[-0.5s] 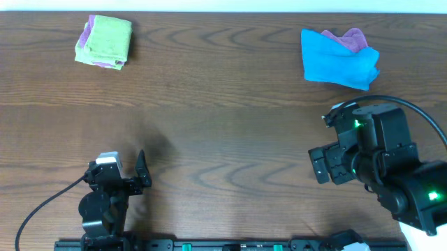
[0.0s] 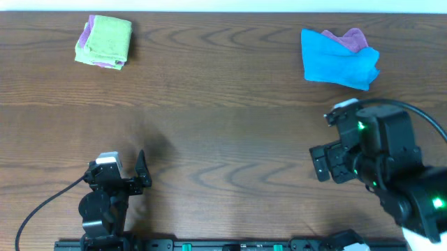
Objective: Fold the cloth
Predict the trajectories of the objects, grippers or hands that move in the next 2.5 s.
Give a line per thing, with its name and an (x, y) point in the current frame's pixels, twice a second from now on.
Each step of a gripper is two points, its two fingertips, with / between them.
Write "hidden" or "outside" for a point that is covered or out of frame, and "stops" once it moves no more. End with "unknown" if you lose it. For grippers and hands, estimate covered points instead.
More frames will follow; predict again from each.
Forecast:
robot's right gripper: (313, 150)/(356, 134) (327, 155)/(374, 146) (307, 167)/(345, 158) (299, 175)/(333, 167) stops

